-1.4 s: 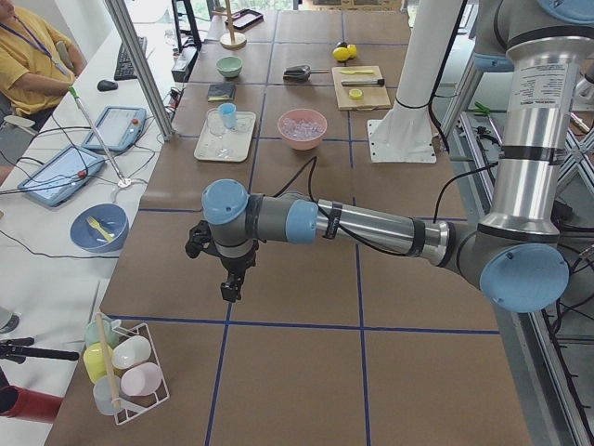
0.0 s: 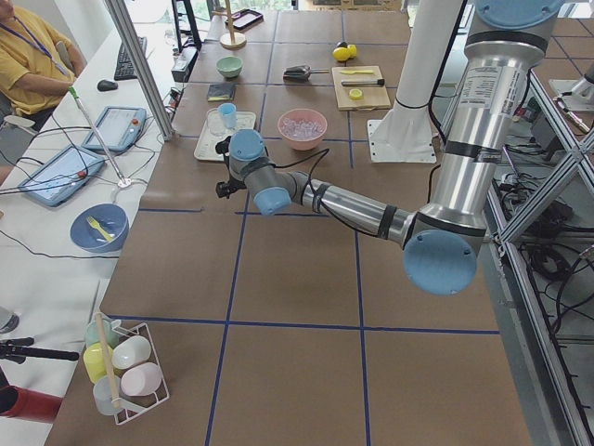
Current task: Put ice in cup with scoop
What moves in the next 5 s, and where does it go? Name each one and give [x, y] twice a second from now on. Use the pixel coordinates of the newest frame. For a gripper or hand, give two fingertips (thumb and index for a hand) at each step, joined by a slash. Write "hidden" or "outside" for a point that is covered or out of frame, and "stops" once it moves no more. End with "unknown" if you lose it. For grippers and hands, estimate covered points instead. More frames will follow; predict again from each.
human hand on the left: [71, 81]/[74, 86] [71, 81]/[74, 86] [71, 81]/[74, 86] [71, 81]/[74, 86] [71, 80]/[74, 86] [71, 80]/[74, 86] [71, 81]/[74, 86] [71, 79]/[75, 85] [74, 71]/[79, 75] [76, 63]/[83, 66] [75, 67]/[82, 70]
human hand on the right: [73, 71]/[76, 77] [73, 70]/[76, 77] [73, 70]/[76, 76] [73, 70]/[76, 76] [73, 70]/[76, 77] [73, 71]/[76, 77] [73, 71]/[76, 77] [74, 70]/[77, 77] [79, 64]/[83, 69] [83, 58]/[89, 62] [80, 61]/[85, 66]
robot's left gripper: [226, 198]/[251, 188] [258, 170]/[282, 165] [276, 162]/[298, 161] [283, 156]/[305, 157] stops
robot's right gripper: [297, 5]/outside [298, 5]/outside [298, 5]/outside [299, 12]/[297, 6] [304, 33]/[304, 26] [314, 58]/[317, 50] [322, 72]/[325, 63] [325, 77]/[328, 69] stops

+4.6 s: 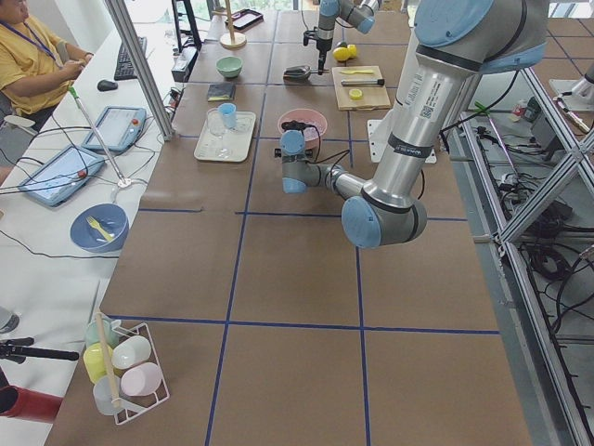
metal scoop: [302, 72] [302, 72] [302, 72] [302, 72] [302, 72] [301, 72] [301, 72] [301, 72] [302, 72] [308, 79] [314, 86]
human hand on the left: [77, 61]/[84, 64] [75, 68]/[81, 72] [72, 75]/[77, 79] [71, 77]/[76, 81] [71, 76]/[77, 80] [71, 76]/[77, 79] [70, 74]/[76, 77] [66, 66]/[72, 70] [62, 58]/[68, 62] stops
human hand on the right: [84, 57]/[90, 60] [79, 63]/[84, 67] [74, 69]/[77, 74] [73, 70]/[76, 76] [73, 70]/[76, 75] [73, 70]/[76, 75] [74, 68]/[76, 74] [75, 62]/[74, 68] [76, 56]/[72, 62] [53, 30]/[48, 29] [32, 8]/[26, 2]
robot's right gripper: [322, 74]/[323, 68] [322, 74]/[323, 69] [322, 74]/[323, 69] [322, 74]/[323, 69] [322, 74]/[323, 70] [325, 74]/[325, 71] [322, 72]/[322, 70] [320, 67]/[319, 65] [325, 66]/[323, 64] [330, 71]/[328, 69] [336, 69]/[332, 67]

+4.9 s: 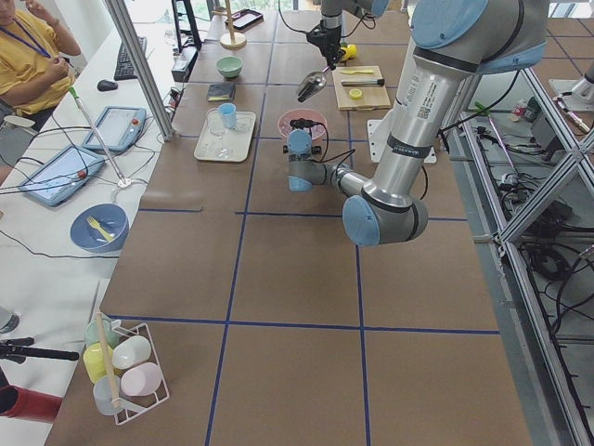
metal scoop: [314, 85] [315, 89] [317, 94] [319, 100] [319, 105] [317, 110] [314, 115] [311, 119] stops
human hand on the left: [59, 59]/[67, 61] [59, 59]/[67, 62] [60, 59]/[68, 62] [62, 57]/[69, 60] [63, 55]/[70, 58] [62, 52]/[70, 55] [62, 51]/[70, 54] [62, 50]/[70, 54] [62, 49]/[69, 52] [59, 46]/[67, 50] [57, 43]/[64, 48]
human hand on the right: [32, 8]/[27, 2] [28, 8]/[22, 2] [31, 15]/[26, 11] [54, 40]/[51, 43] [66, 52]/[65, 58] [67, 53]/[69, 59] [66, 52]/[69, 59] [66, 51]/[69, 58] [65, 50]/[68, 56] [63, 48]/[67, 55] [61, 46]/[65, 53]
robot's right gripper: [335, 69]/[332, 67] [336, 71]/[332, 68] [337, 72]/[333, 70] [340, 75]/[336, 73] [338, 79]/[334, 77] [335, 85]/[331, 83] [331, 94]/[327, 92] [328, 101]/[324, 99] [325, 108]/[321, 105] stops

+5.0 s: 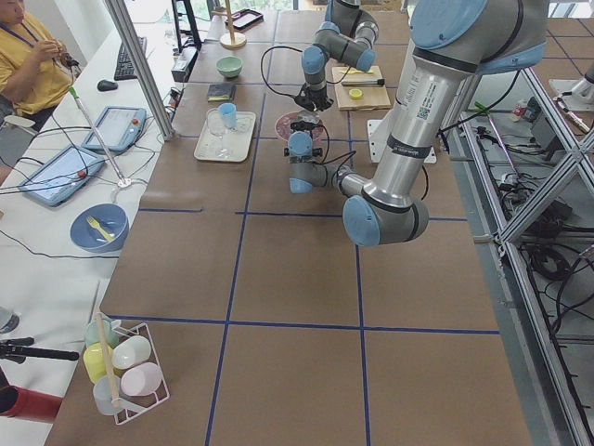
metal scoop: [307, 119] [298, 106] [289, 92] [273, 84] [255, 77] [247, 77] [242, 76] [238, 75] [239, 73] stops
robot's right gripper: [324, 109]/[320, 107] [322, 99]/[319, 97] [311, 82]/[307, 79] [303, 71]/[299, 69] [280, 64]/[277, 62] [270, 64]/[266, 62] [266, 61]/[263, 59] [262, 57]/[259, 54] [264, 48]/[261, 46] stops

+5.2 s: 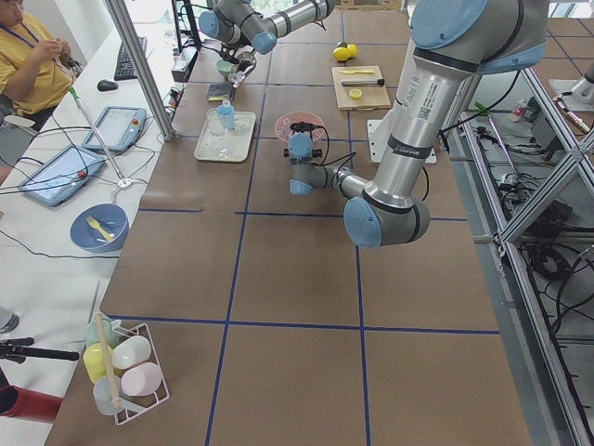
metal scoop: [242, 69] [243, 68] [241, 61] [238, 49] [241, 38] [264, 29] [281, 31] [293, 44] [302, 57] [302, 68] [301, 71]
robot's right gripper: [265, 44]/[261, 42] [264, 43]/[261, 41] [264, 43]/[260, 41] [264, 37]/[261, 35] [267, 23]/[265, 21] [291, 22]/[290, 19] [314, 28]/[314, 26] [322, 45]/[322, 43] [327, 62]/[327, 59] [325, 75]/[325, 72] [323, 79]/[324, 72]

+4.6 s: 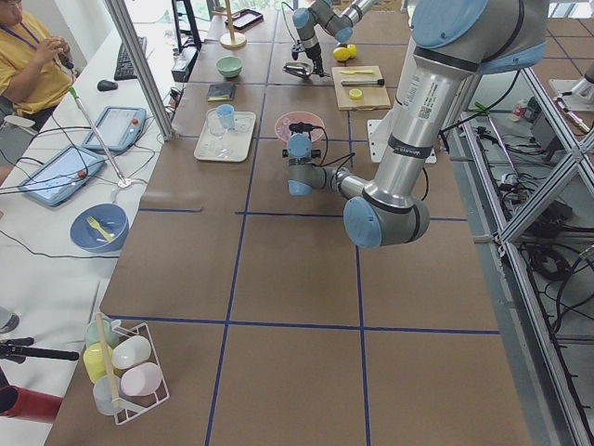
human hand on the right: [63, 42]/[66, 48] [62, 41]/[64, 48] [61, 37]/[63, 41] [62, 22]/[64, 17] [81, 14]/[84, 5] [95, 18]/[97, 10] [77, 30]/[76, 25] [60, 42]/[57, 39] stops
robot's left gripper: [291, 155]/[312, 155] [292, 155]/[312, 156] [291, 155]/[312, 155] [284, 161]/[305, 161] [268, 174]/[290, 173] [242, 200]/[266, 196] [213, 238]/[237, 221] [210, 292]/[230, 264] [222, 316]/[238, 284] [238, 328]/[252, 295] [241, 327]/[255, 295]
robot's right gripper: [325, 76]/[325, 73] [323, 79]/[324, 71] [315, 70]/[316, 60] [301, 49]/[302, 39] [306, 20]/[303, 11] [320, 3]/outside stops

